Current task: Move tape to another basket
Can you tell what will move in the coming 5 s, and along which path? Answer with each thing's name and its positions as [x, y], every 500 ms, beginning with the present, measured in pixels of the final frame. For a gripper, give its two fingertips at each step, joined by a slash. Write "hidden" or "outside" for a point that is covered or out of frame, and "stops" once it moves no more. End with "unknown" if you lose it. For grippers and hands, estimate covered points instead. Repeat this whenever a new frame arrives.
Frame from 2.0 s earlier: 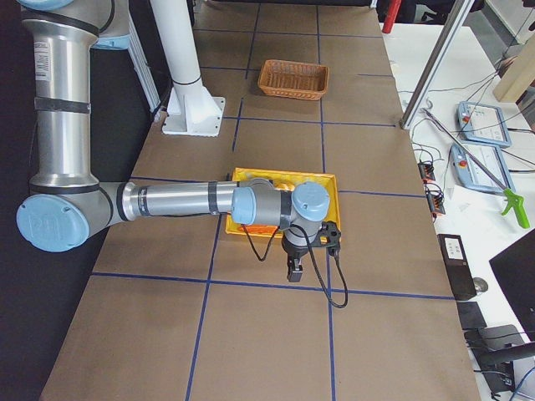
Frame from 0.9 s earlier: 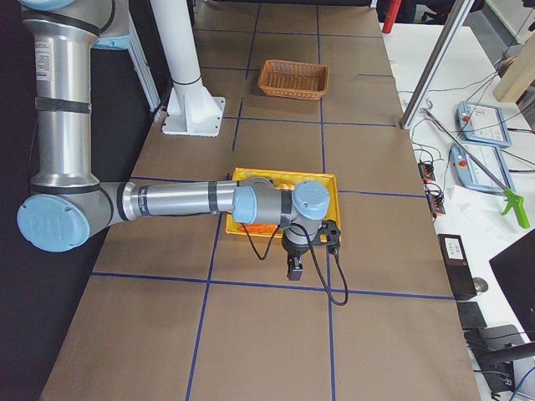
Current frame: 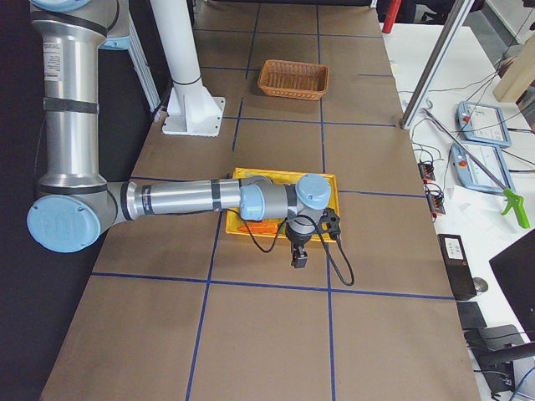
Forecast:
yellow tape roll: hidden hidden [299, 219] [299, 219] [301, 213] [303, 207] [305, 190] [304, 153] [291, 122] [278, 92] [271, 71]
robot's left gripper: outside outside outside outside outside outside outside outside [305, 3]/[308, 2] [306, 12]/[307, 9] [304, 21]/[305, 14]
robot's right gripper: [289, 238]/[294, 264] [299, 217]/[305, 240] [302, 208]/[308, 229] [301, 211]/[305, 231] [300, 215]/[304, 232] [301, 222]/[302, 226] [309, 196]/[310, 200] [304, 155]/[305, 159] [292, 121]/[290, 126] [274, 98]/[273, 102] [267, 85]/[265, 90]

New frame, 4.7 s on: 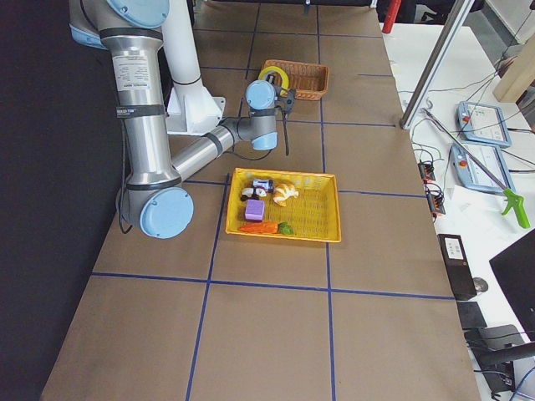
yellow tape roll: [273, 81] [270, 65] [267, 49] [264, 44] [262, 39] [260, 37] [257, 35] [257, 35] [261, 33] [265, 31] [276, 37]
robot's left gripper: [306, 15]/[307, 11] [300, 25]/[301, 15] [285, 26]/[289, 8] [269, 29]/[273, 6] [261, 28]/[266, 4] [261, 29]/[267, 4] [260, 29]/[265, 7] [261, 27]/[264, 15] [262, 22]/[262, 22] [265, 16]/[265, 16] [278, 24]/[278, 24]
robot's right gripper: [270, 92]/[269, 97] [266, 79]/[265, 84] [264, 60]/[262, 65] [263, 52]/[262, 56] [259, 49]/[258, 53] [255, 46]/[253, 51] [254, 45]/[252, 50] [253, 45]/[252, 50] [256, 40]/[250, 58] [259, 41]/[251, 63] [274, 57]/[266, 79]

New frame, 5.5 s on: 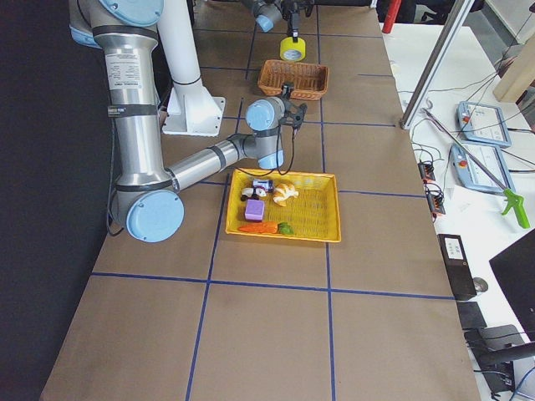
yellow tape roll: [293, 49] [292, 56] [292, 62] [292, 69] [291, 72] [291, 76] stops
robot's left gripper: [295, 44]/[295, 44] [300, 53]/[300, 53] [294, 61]/[294, 61] [293, 71]/[293, 71] [294, 78]/[294, 78] [292, 83]/[292, 83] [292, 81]/[292, 84] [298, 53]/[300, 62] [304, 12]/[300, 23] outside outside
robot's right gripper: [292, 91]/[285, 114] [303, 117]/[298, 141] [308, 140]/[305, 164] [306, 153]/[307, 175] [304, 159]/[308, 181] [303, 160]/[308, 180] [303, 159]/[308, 180] [305, 161]/[309, 183] [307, 178]/[312, 201] [294, 218]/[300, 247] [283, 252]/[289, 282]

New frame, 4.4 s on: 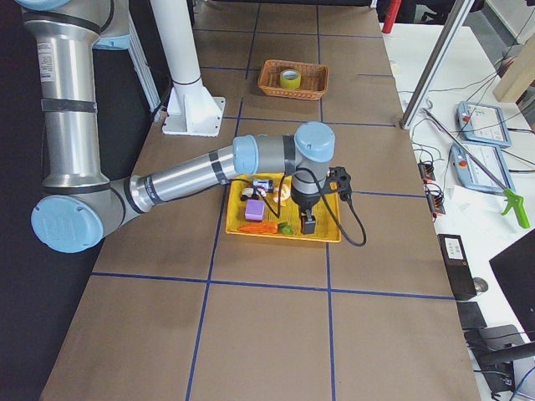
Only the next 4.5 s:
green-handled reacher tool: [480, 167] [480, 167] [480, 167] [481, 165] [491, 153] [498, 143] hidden hidden hidden hidden
robot's right gripper: [298, 207]/[304, 234] [284, 250]/[290, 280] [284, 250]/[288, 280] [283, 250]/[287, 279] [282, 251]/[285, 281] [281, 251]/[285, 280] [290, 252]/[292, 280] stops

